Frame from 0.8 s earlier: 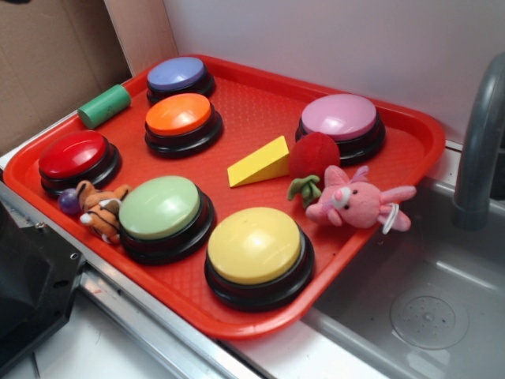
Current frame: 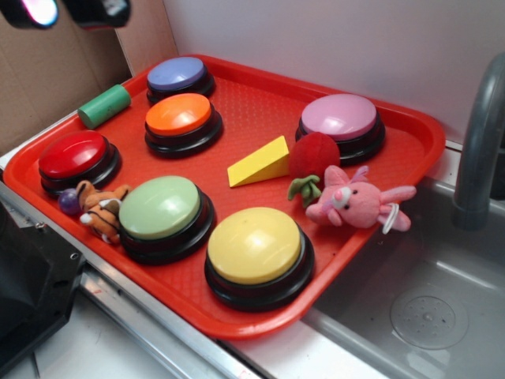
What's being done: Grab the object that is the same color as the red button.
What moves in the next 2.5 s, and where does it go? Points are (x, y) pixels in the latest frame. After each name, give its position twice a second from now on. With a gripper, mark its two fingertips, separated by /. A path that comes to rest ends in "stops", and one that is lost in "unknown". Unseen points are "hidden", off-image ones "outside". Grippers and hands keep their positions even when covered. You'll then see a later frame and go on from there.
red plush radish with green leaves: (312, 164) (312, 164) (312, 164) (311, 165) (295, 152) (254, 118)
robot's right gripper: (52, 24)/(107, 21) (178, 79)/(249, 69) (259, 138)/(328, 123) (287, 163)/(352, 149) (297, 173)/(347, 162) (269, 124)/(310, 119)

